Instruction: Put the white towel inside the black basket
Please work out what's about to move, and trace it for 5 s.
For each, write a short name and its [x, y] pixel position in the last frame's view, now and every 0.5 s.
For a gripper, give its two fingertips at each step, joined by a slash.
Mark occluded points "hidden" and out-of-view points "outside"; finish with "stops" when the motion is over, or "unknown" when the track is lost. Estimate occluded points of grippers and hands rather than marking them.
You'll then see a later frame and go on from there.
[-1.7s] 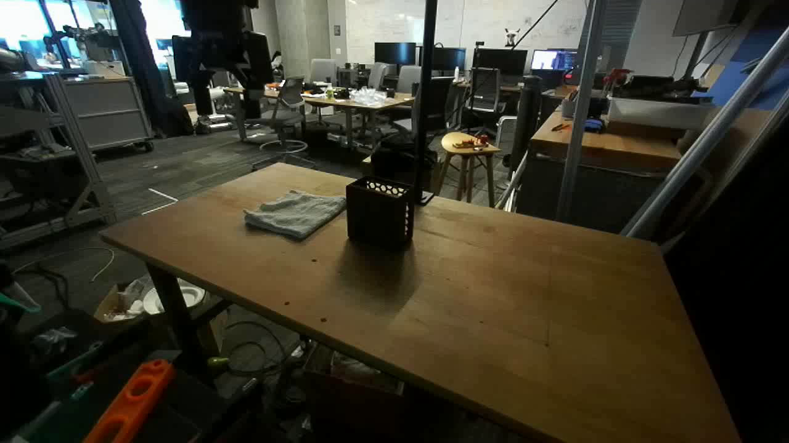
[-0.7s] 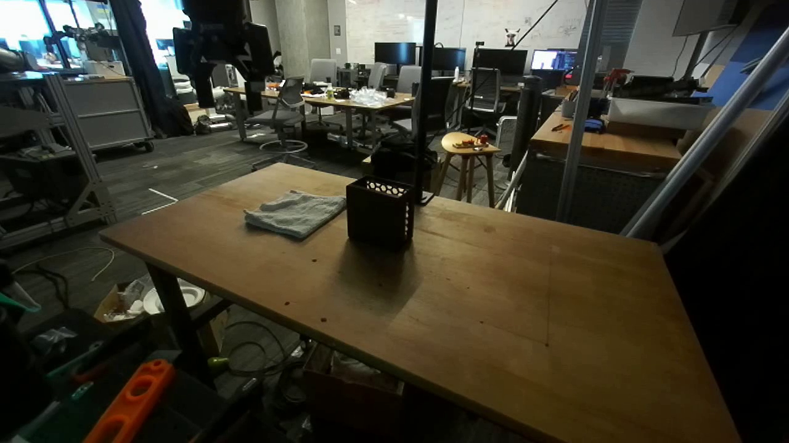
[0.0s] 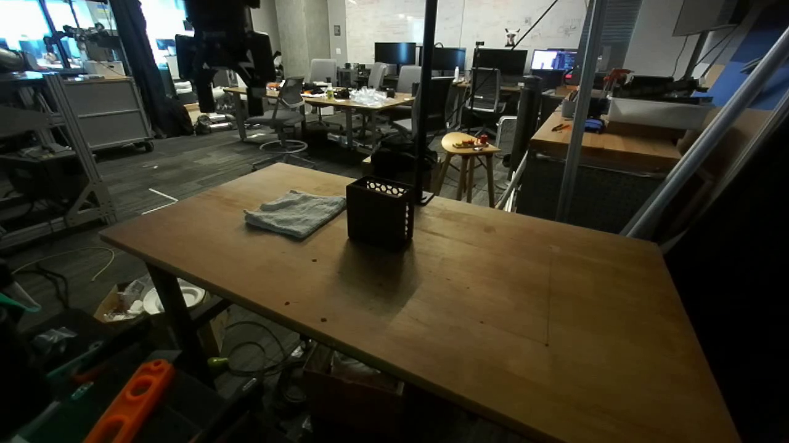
white towel: [296, 213] [296, 213] [296, 213] [296, 213] [296, 213] [294, 213] [292, 214] [293, 214] [299, 212] [305, 210] [321, 202]
gripper: [258, 116]/[212, 113] [275, 103]/[231, 103] [312, 95]/[271, 102] [328, 109]/[292, 114] [331, 141]/[297, 143] [327, 175]/[294, 176] [324, 201]/[292, 202] [313, 212]/[282, 213] [309, 213]/[289, 214] [310, 203]/[305, 203] [326, 184]/[320, 184]

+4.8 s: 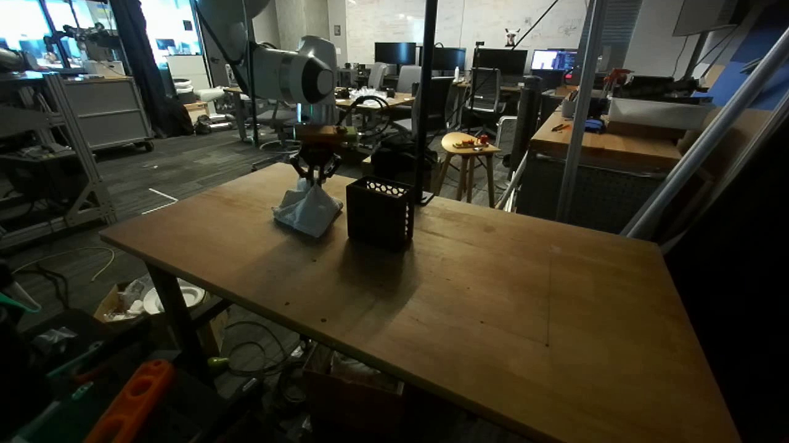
white towel: [308, 209] [339, 192] [370, 174] [379, 174] [375, 185] [371, 193] stops
gripper: [319, 193]/[313, 193] [346, 165]/[340, 165] [389, 147]/[384, 148] [394, 159]/[388, 160] [387, 174]/[382, 174] [387, 194]/[381, 193] [387, 194]/[381, 194] [384, 196]/[379, 195] [377, 207]/[371, 207] [380, 209]/[375, 209] [396, 186]/[375, 185]

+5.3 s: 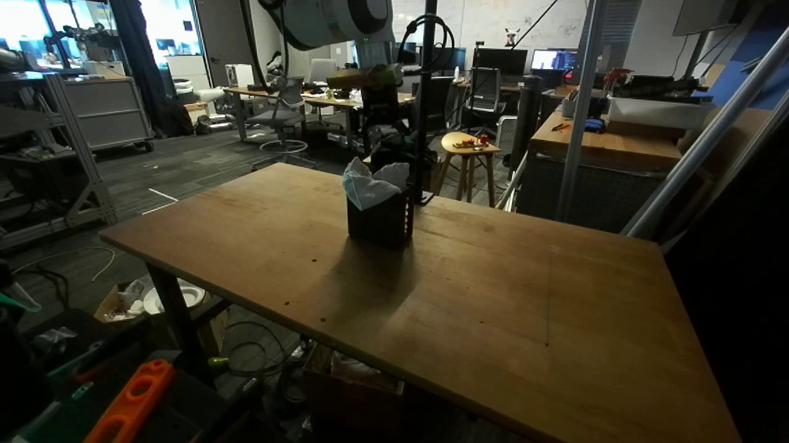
gripper: [405, 154]/[371, 155] [391, 148]/[360, 149] [381, 158]/[371, 158] [383, 164]/[382, 164] [383, 179]/[382, 179] [385, 209]/[384, 209] [378, 222]/[377, 222] [382, 218]/[381, 218] [391, 162]/[390, 162] [382, 148]/[381, 148] [360, 167]/[359, 168]

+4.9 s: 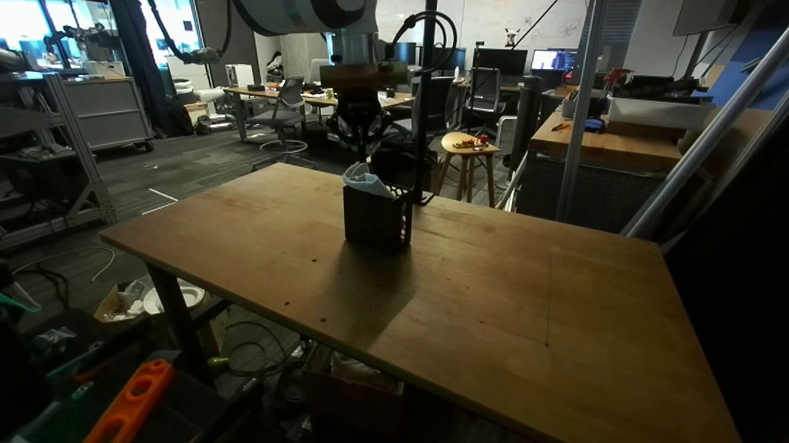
gripper: [365, 162]/[363, 162] [355, 175]/[353, 175] [358, 179]/[346, 180] [379, 174]/[343, 180] [394, 176]/[353, 184] [393, 173]/[354, 182] [386, 183]/[358, 190] [372, 190]/[366, 191] [355, 171]/[353, 172] [351, 174]/[349, 174] [363, 178]/[361, 178]

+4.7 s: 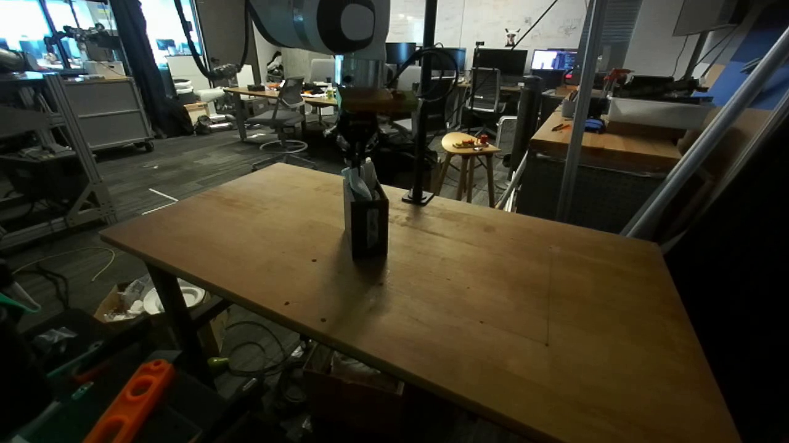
white towel: [362, 197] [363, 199] [363, 202] [364, 203] [363, 202] [363, 201] [362, 201] [362, 201] [364, 206] [365, 211] [365, 213]
gripper: [356, 177]/[354, 177] [363, 180]/[360, 180] [365, 188]/[363, 188] [361, 190]/[359, 190] [354, 192]/[352, 192] [354, 190]/[351, 190] [356, 188]/[354, 187] [365, 178]/[363, 178] [372, 192]/[370, 191] [372, 203]/[370, 203] [367, 209]/[366, 208]

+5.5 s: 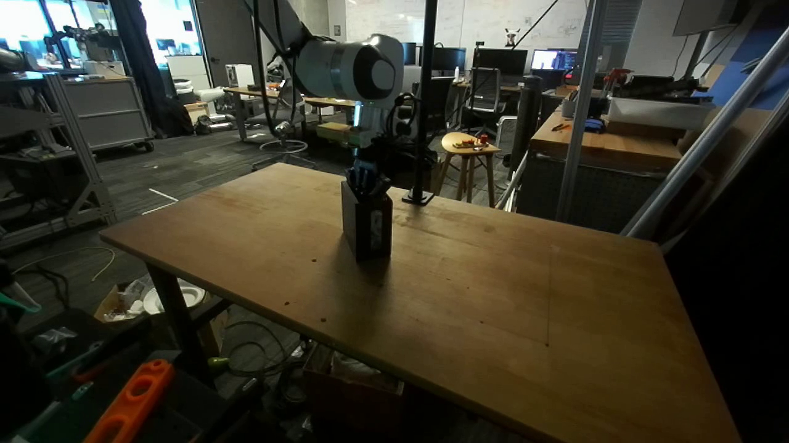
gripper: [364, 218]/[362, 218] [364, 219]/[362, 218] [374, 215]/[365, 211] [388, 190]/[366, 187] [377, 183]/[371, 183] [377, 178]/[377, 178] [372, 176]/[372, 176] [365, 188]/[365, 188] [366, 194]/[366, 194] [370, 201]/[370, 201] [373, 203]/[373, 203]

